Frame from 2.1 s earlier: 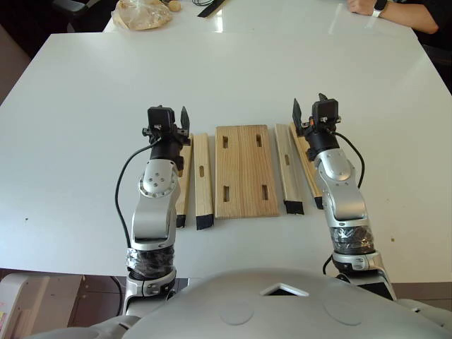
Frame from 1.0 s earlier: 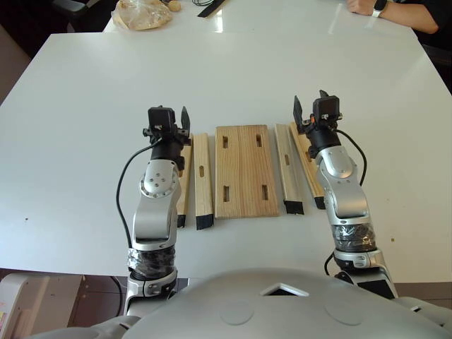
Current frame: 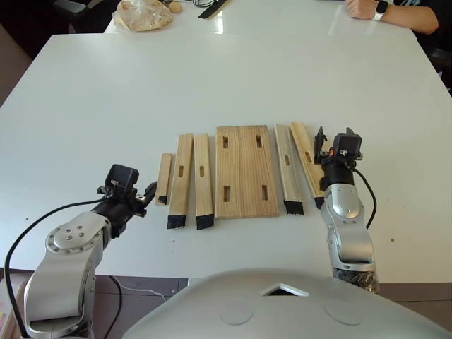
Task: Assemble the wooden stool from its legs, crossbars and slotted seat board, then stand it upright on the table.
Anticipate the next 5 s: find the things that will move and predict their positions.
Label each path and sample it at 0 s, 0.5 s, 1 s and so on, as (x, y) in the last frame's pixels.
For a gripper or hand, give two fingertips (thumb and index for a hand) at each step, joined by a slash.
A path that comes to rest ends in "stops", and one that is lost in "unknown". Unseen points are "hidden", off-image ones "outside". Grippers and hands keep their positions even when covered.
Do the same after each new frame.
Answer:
short wooden crossbar: (164, 179) (164, 179) (163, 178) (161, 173) (161, 173) (157, 172) (157, 112) (187, 35) (239, 55) (290, 76) (294, 90)
left gripper: (136, 177)/(157, 182) (143, 181)/(165, 186) (143, 191)/(165, 196) (145, 174)/(167, 178) (146, 176)/(167, 180) (148, 179)/(164, 181) (147, 122)/(164, 126) (170, 53)/(189, 61) (212, 75)/(227, 90) (254, 96)/(266, 118) (260, 108)/(270, 130)
right gripper: (321, 126)/(347, 127) (320, 125)/(346, 126) (319, 124)/(345, 124) (319, 125)/(345, 126) (318, 125)/(344, 125) (315, 124)/(340, 123) (314, 100)/(339, 97) (310, 74)/(331, 64) (296, 93)/(313, 75) (283, 111)/(295, 86) (282, 115)/(281, 85)
person's hand with watch: (348, 4)/(347, 11) (347, 4)/(346, 11) (350, 5)/(349, 12) (348, 4)/(347, 11) (348, 4)/(347, 11) (385, 8)/(377, 19) outside outside outside outside outside

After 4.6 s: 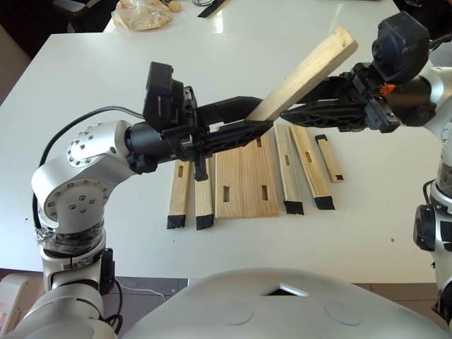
short wooden crossbar: (300, 81) (293, 92) (290, 101) (291, 104) (305, 109) (323, 122) (324, 138) (322, 145) (319, 152) (316, 148) (314, 143)
left gripper: (263, 100)/(273, 124) (259, 109)/(269, 131) (259, 117)/(269, 139) (257, 118)/(267, 141) (241, 116)/(253, 138) (223, 116)/(238, 136) (225, 117)/(239, 136) (226, 120)/(240, 139) (227, 122)/(241, 142) (230, 126)/(244, 146) (233, 130)/(247, 151)
right gripper: (280, 115)/(291, 88) (282, 115)/(278, 85) (283, 114)/(275, 90) (286, 112)/(280, 92) (299, 117)/(296, 99) (317, 129)/(316, 114) (319, 145)/(317, 132) (317, 152)/(315, 139) (315, 159)/(312, 146) (311, 154)/(309, 141) (311, 137)/(309, 122)

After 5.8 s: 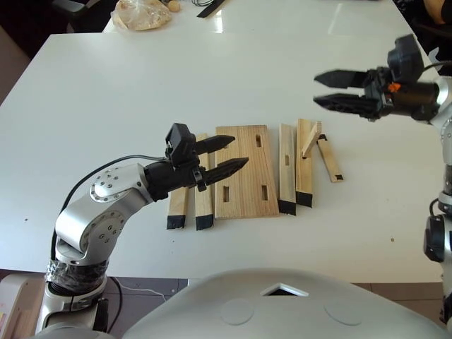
short wooden crossbar: (312, 140) (312, 140) (312, 140) (315, 140) (313, 135) (312, 132) (311, 131) (312, 130) (310, 129) (331, 52) (355, 7)
wooden leg with black tip: (304, 162) (304, 162) (304, 162) (306, 162) (306, 157) (306, 153) (305, 152) (304, 152) (301, 151) (293, 81) (318, 46)
left gripper: (235, 138)/(249, 159) (237, 136)/(249, 156) (234, 135)/(246, 155) (232, 133)/(244, 153) (232, 134)/(245, 154) (229, 139)/(243, 157) (227, 140)/(242, 158) (227, 138)/(242, 156) (226, 137)/(241, 155) (213, 100)/(232, 112) (254, 70)/(270, 88)
right gripper: (314, 100)/(314, 78) (278, 62)/(284, 37) (277, 117)/(281, 100) (302, 59)/(307, 36) (305, 144)/(307, 125) (310, 179)/(316, 161) (307, 171)/(321, 156) (301, 165)/(316, 154) (301, 165)/(316, 156) (295, 109)/(315, 97) (328, 93)/(343, 67)
person's hand with watch: outside outside outside outside outside outside outside outside (407, 28)/(409, 34) (420, 46)/(424, 55) outside

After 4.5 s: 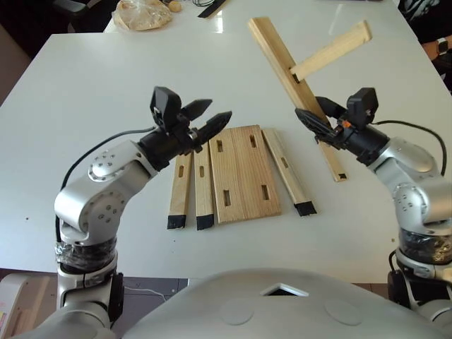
short wooden crossbar: (331, 52) (355, 7) (339, 45) (332, 56) (313, 53) (252, 138) (238, 165) (245, 170) (247, 179) (247, 184) (248, 170)
slotted wooden seat board: (243, 174) (243, 174) (243, 174) (243, 174) (243, 174) (243, 174) (243, 174) (243, 174) (242, 173) (242, 171) (243, 161)
wooden leg with black tip: (293, 81) (318, 46) (258, 90) (251, 94) (233, 86) (188, 144) (182, 164) (192, 170) (196, 178) (199, 182) (201, 167)
left gripper: (213, 100)/(232, 112) (254, 70)/(270, 88) (264, 71)/(285, 97) (245, 90)/(274, 108) (230, 86)/(258, 102) (183, 138)/(207, 161) (177, 158)/(199, 182) (186, 165)/(207, 187) (193, 174)/(210, 194) (198, 178)/(211, 198) (202, 165)/(211, 187)
right gripper: (295, 109)/(315, 97) (328, 93)/(343, 67) (299, 142)/(303, 114) (301, 141)/(303, 115) (311, 127)/(310, 105) (356, 97)/(361, 82) (360, 95)/(368, 81) (353, 98)/(361, 83) (348, 97)/(356, 83) (344, 95)/(351, 81) (339, 92)/(347, 78)

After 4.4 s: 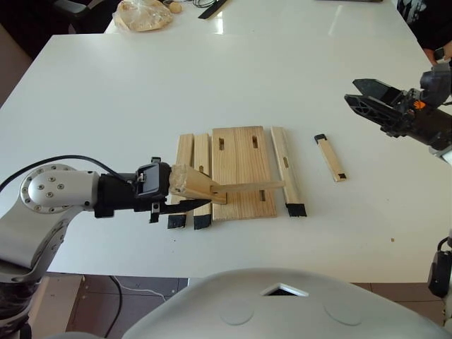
short wooden crossbar: (247, 187) (247, 173) (248, 159) (248, 150) stops
slotted wooden seat board: (242, 173) (243, 163) (245, 153) (246, 147) stops
wooden leg with black tip: (181, 181) (181, 181) (182, 181) (182, 181) (182, 181) (180, 181) (173, 158) (155, 103) (138, 47) (298, 30) (319, 63)
wooden leg with black tip: (198, 185) (200, 170) (202, 155) (203, 146) stops
left gripper: (198, 181)/(211, 201) (201, 167)/(211, 189) (204, 154)/(211, 178) (197, 151)/(202, 180) (172, 156)/(187, 182) (169, 177)/(189, 197) (160, 162)/(185, 177) (143, 95)/(169, 106) (127, 27)/(154, 34) (274, 12)/(300, 60) (266, 72)/(283, 112)
right gripper: (345, 96)/(352, 82) (340, 93)/(348, 79) (336, 90)/(343, 75) (335, 89)/(342, 75) (343, 93)/(352, 80) (351, 102)/(361, 90) (359, 99)/(371, 88) (369, 77)/(381, 65) (379, 55)/(390, 43) (319, 61)/(331, 32) (325, 89)/(318, 43)
person's hand with watch: (423, 51)/(428, 59) (422, 48)/(427, 57) (421, 46)/(426, 54) (420, 44)/(424, 52) (419, 42)/(422, 49) outside outside outside outside outside outside

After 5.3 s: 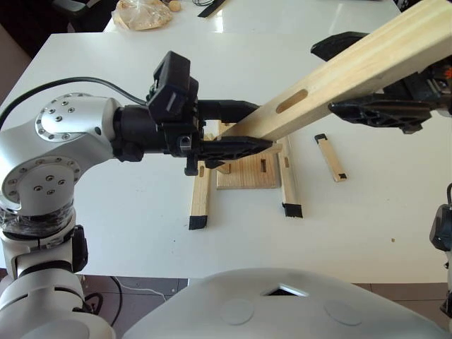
short wooden crossbar: (248, 150) (248, 150) (248, 150) (248, 150) (248, 151) (248, 153) (251, 156) (250, 155) (248, 152) (246, 157) (244, 160)
slotted wooden seat board: (246, 147) (246, 147) (246, 147) (246, 147) (246, 148) (245, 150) (242, 153) (238, 153) (235, 152) (233, 155) (230, 158)
wooden leg with black tip: (332, 83) (332, 80) (342, 57) (342, 67) (315, 134) (307, 138) (302, 141) (296, 142) (291, 139) (290, 140) (287, 141)
wooden leg with black tip: (203, 146) (203, 146) (203, 146) (203, 146) (202, 147) (202, 151) (204, 157) (206, 155) (207, 151) (205, 158) (202, 165)
left gripper: (261, 107)/(273, 143) (263, 100)/(274, 135) (229, 57)/(246, 84) (177, 43)/(197, 64) (187, 126)/(198, 154) (202, 151)/(215, 174) (208, 161)/(223, 180) (214, 154)/(227, 176) (219, 133)/(229, 162) (226, 101)/(235, 128) (239, 101)/(246, 126)
right gripper: (328, 107)/(311, 49) (327, 99)/(314, 55) (333, 70)/(331, 38) (332, 75)/(337, 50) (308, 144)/(307, 122) (301, 148)/(296, 126) (296, 152)/(290, 130) (291, 154)/(284, 132) (287, 150)/(279, 129) (285, 153)/(277, 132) (282, 154)/(274, 134)
person's hand with watch: outside outside outside outside (417, 38)/(420, 45) (417, 38)/(420, 45) (417, 38)/(420, 45) (415, 38)/(418, 45) (413, 39)/(416, 45) (413, 38)/(415, 44) (400, 28)/(400, 32)

